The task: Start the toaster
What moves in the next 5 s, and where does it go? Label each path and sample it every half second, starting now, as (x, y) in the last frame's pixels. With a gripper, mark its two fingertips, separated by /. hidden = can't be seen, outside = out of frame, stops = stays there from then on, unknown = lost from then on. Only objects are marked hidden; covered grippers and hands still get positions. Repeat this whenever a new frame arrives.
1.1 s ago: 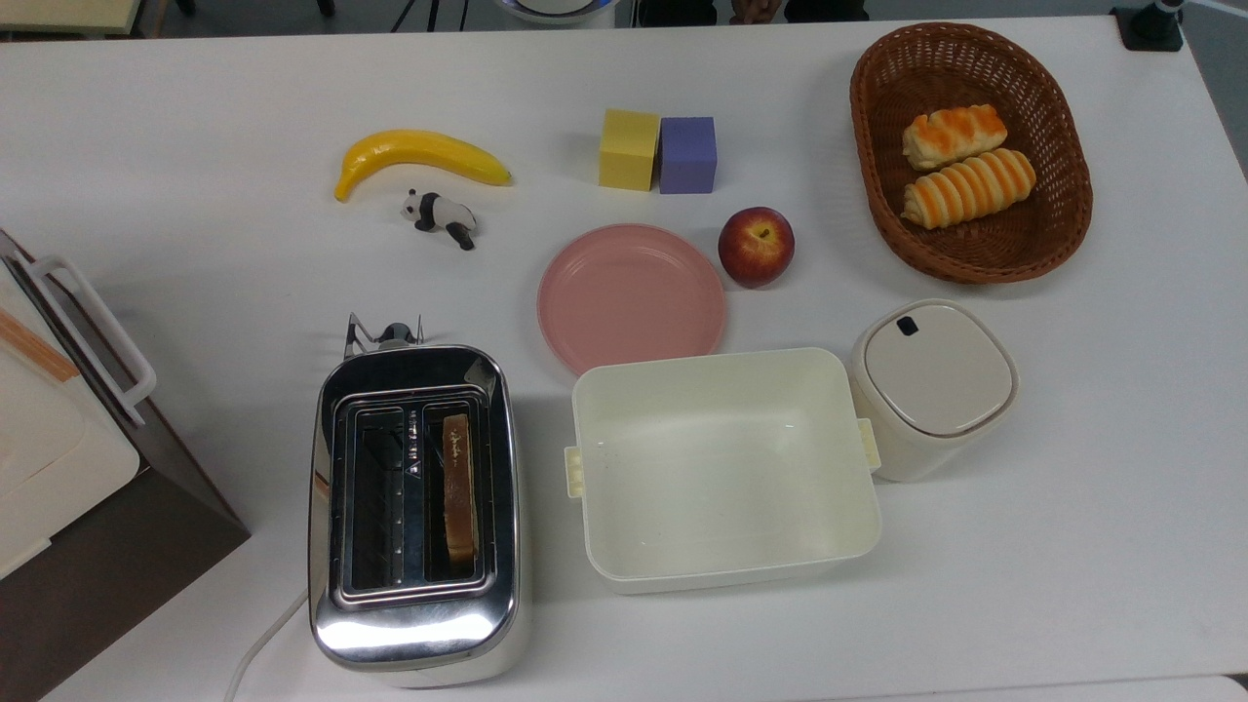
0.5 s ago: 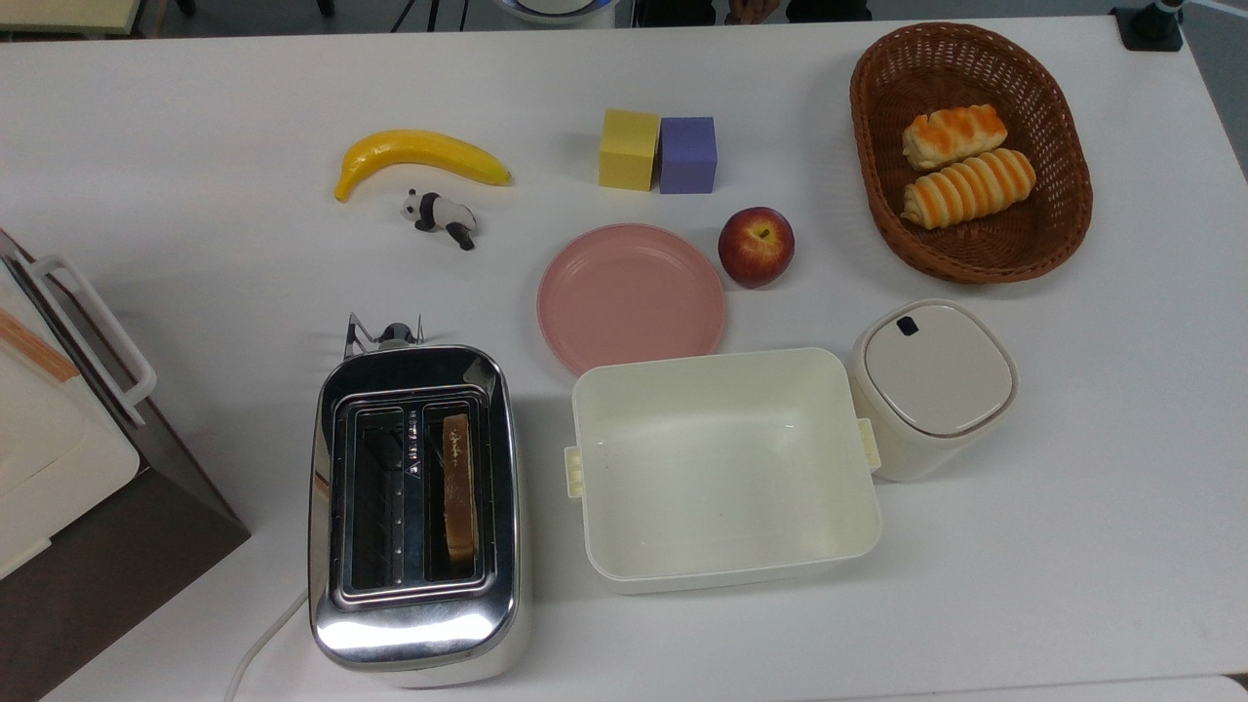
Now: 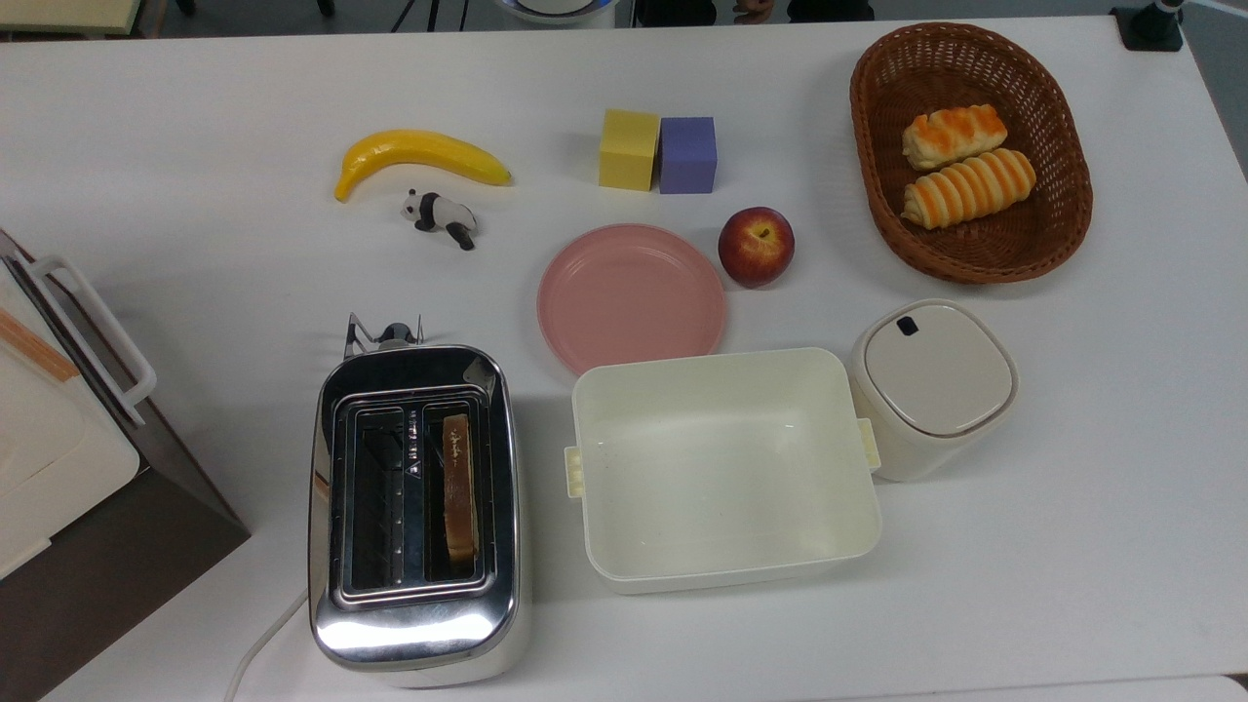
gripper: outside outside (496, 65)/(497, 65) (436, 218)/(437, 218) (399, 313)/(400, 313) (389, 325)/(390, 325) (388, 334)/(389, 334) (396, 349)/(397, 349) (396, 353)/(397, 353) (401, 368)/(402, 368) (402, 374)/(403, 374)

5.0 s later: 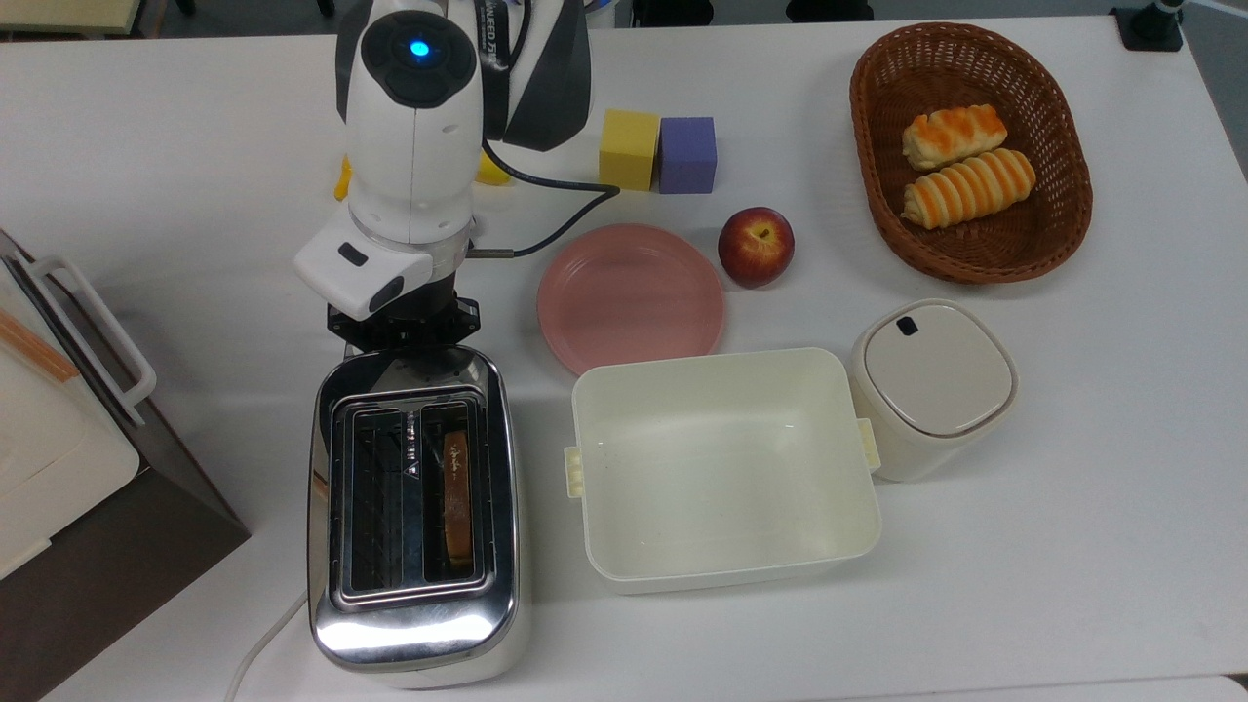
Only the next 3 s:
gripper: (402, 373)/(403, 373) (402, 374)/(403, 374) (381, 361)/(381, 361) (390, 281)/(391, 281) (399, 116)/(447, 119) outside outside

